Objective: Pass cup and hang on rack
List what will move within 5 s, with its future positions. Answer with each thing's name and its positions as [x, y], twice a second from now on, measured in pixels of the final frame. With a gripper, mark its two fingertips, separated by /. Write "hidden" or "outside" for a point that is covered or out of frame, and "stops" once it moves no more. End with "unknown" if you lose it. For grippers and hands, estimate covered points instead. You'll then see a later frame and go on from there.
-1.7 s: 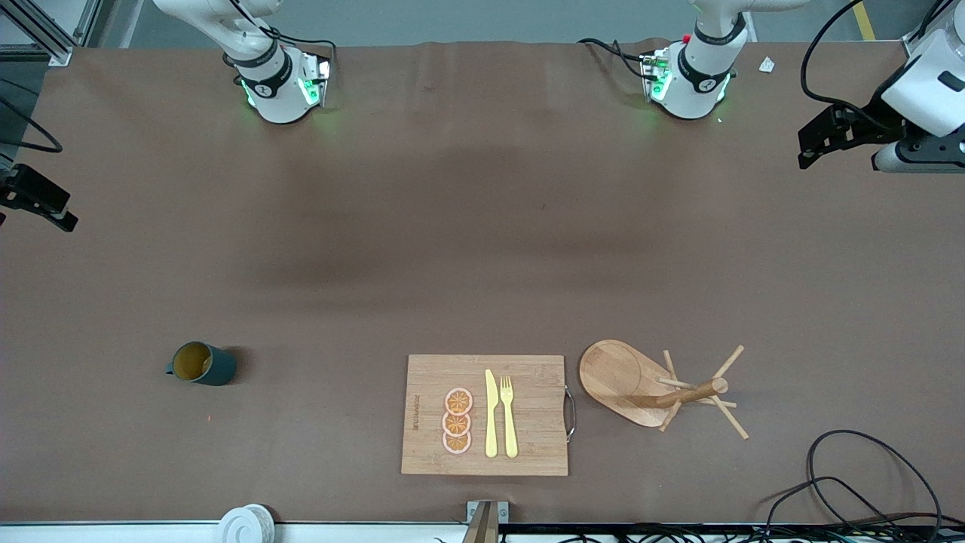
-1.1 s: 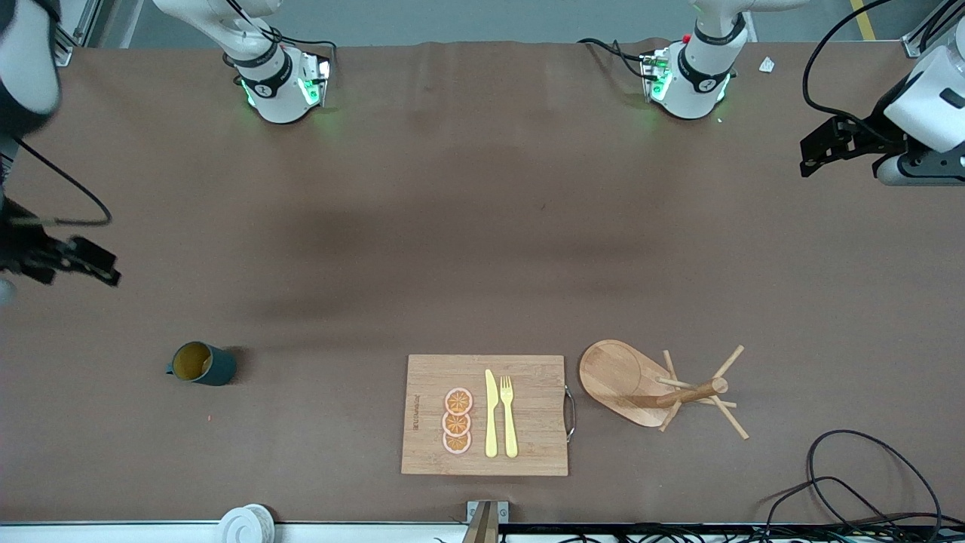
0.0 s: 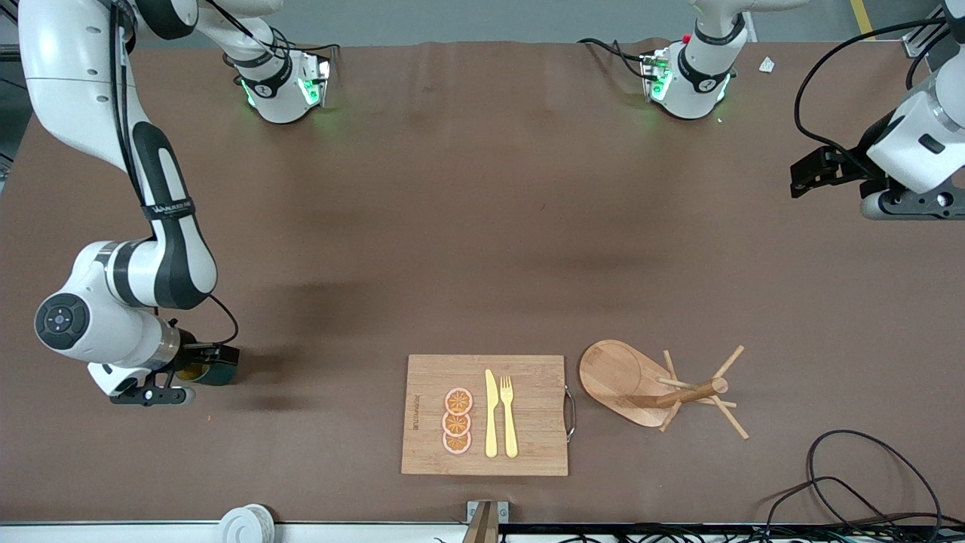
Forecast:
dark teal mug: [202, 363] [216, 368] [229, 373] [326, 353] [502, 301] [563, 280] [571, 285] stops
robot's left gripper: [795, 193]/[858, 193] [795, 196]/[859, 196] [796, 196]/[860, 196] [798, 196]/[862, 196] [791, 204]/[853, 204] [777, 215]/[837, 216] [761, 231]/[818, 231] [734, 236]/[790, 231] [623, 241]/[673, 226] [563, 231]/[604, 209] [539, 238]/[574, 212]
robot's right gripper: [189, 361]/[232, 361] [207, 359]/[228, 358] [215, 369]/[217, 369] [339, 348]/[341, 348] [517, 297]/[518, 297] [572, 277]/[573, 278] [555, 282]/[575, 295] [433, 337]/[473, 359] [226, 370]/[274, 382] [97, 335]/[154, 342] [72, 274]/[131, 279]

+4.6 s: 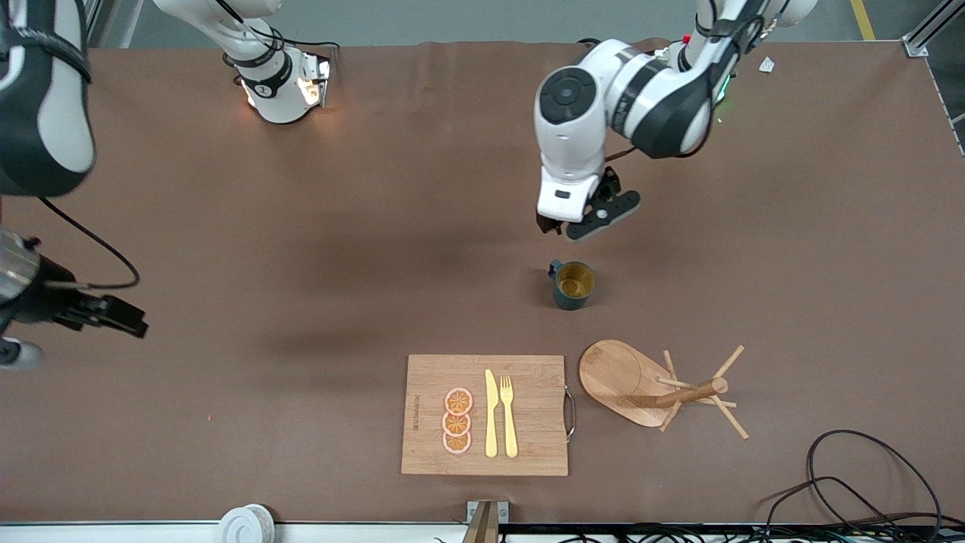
dark teal mug: [571, 285] [571, 285] [571, 285] [571, 285] [571, 285] [568, 285] [563, 285] [559, 286] [561, 303] [589, 319] [618, 341]
robot's left gripper: [558, 230]/[599, 207] [538, 239]/[571, 213] [538, 253]/[566, 230] [538, 267]/[563, 249] [538, 273]/[562, 259] [543, 277]/[564, 262] [553, 276]/[560, 271] [534, 276]/[541, 271] [534, 292]/[539, 284] [576, 312]/[579, 302] [620, 336]/[622, 325]
robot's right gripper: [85, 326]/[143, 333] [73, 266]/[132, 271] [53, 247]/[114, 252] [37, 229]/[101, 235] [22, 225]/[86, 232] stops

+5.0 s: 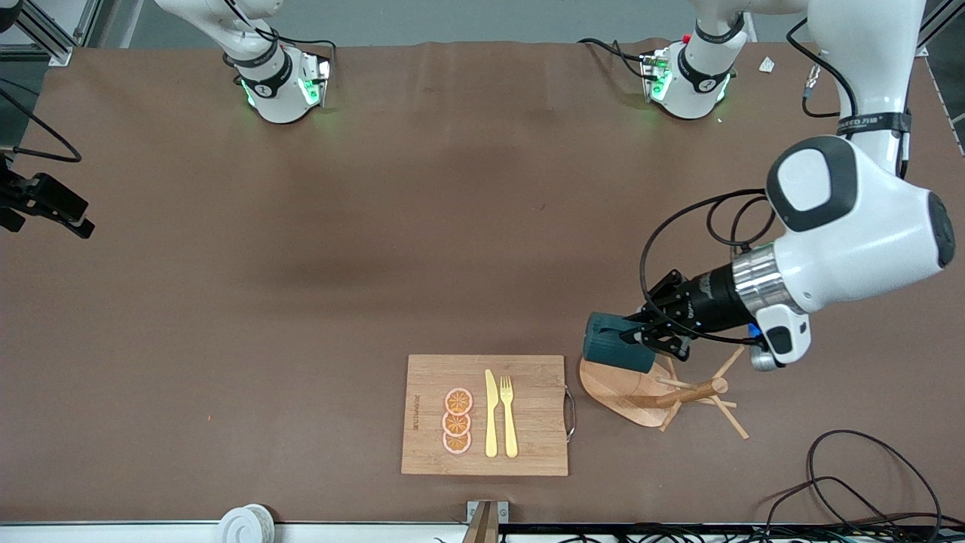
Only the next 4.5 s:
dark teal mug: [620, 342] [633, 360] [646, 372] [660, 380] stops
robot's left gripper: [623, 338]/[623, 326] [640, 359]/[639, 347] [664, 375]/[662, 363] [676, 384]/[673, 372] [687, 404]/[677, 363] [725, 385]/[715, 330] [760, 314]/[786, 278] [837, 220]/[898, 210] [820, 164]/[882, 161] [787, 148]/[849, 147]

